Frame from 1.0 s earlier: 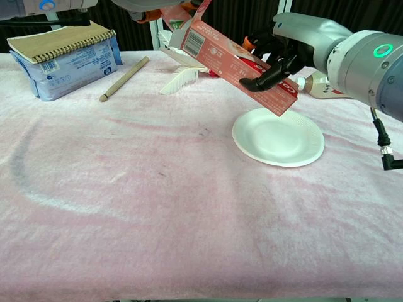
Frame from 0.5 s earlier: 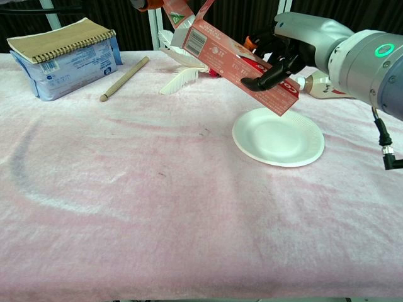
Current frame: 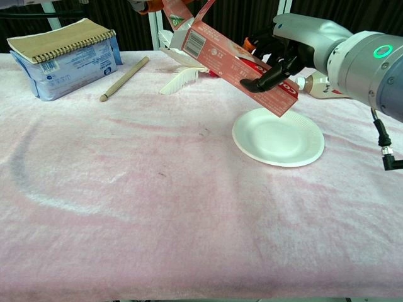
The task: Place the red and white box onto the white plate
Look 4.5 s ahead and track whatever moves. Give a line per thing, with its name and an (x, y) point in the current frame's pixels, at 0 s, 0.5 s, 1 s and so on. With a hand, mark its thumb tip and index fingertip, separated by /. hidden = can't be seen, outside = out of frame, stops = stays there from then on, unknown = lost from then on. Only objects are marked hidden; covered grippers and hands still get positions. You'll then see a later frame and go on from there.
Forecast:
red and white Colgate box: (238, 66) (239, 59) (245, 38) (259, 21) (268, 26) (278, 83) (279, 120) (273, 130) stops
pink toothpaste tube: (189, 26) (191, 15) hidden hidden hidden hidden hidden hidden hidden hidden
left robot hand: (164, 4)/(188, 0) (170, 0)/(191, 0) outside outside outside (37, 11)/(47, 0) outside outside outside outside
right robot hand: (241, 82)/(244, 47) (240, 75)/(245, 40) (241, 50)/(254, 16) (250, 28)/(271, 1) (261, 36)/(280, 6) (273, 95)/(284, 65) (277, 131)/(278, 102) (280, 138)/(276, 87) (286, 135)/(278, 70) outside

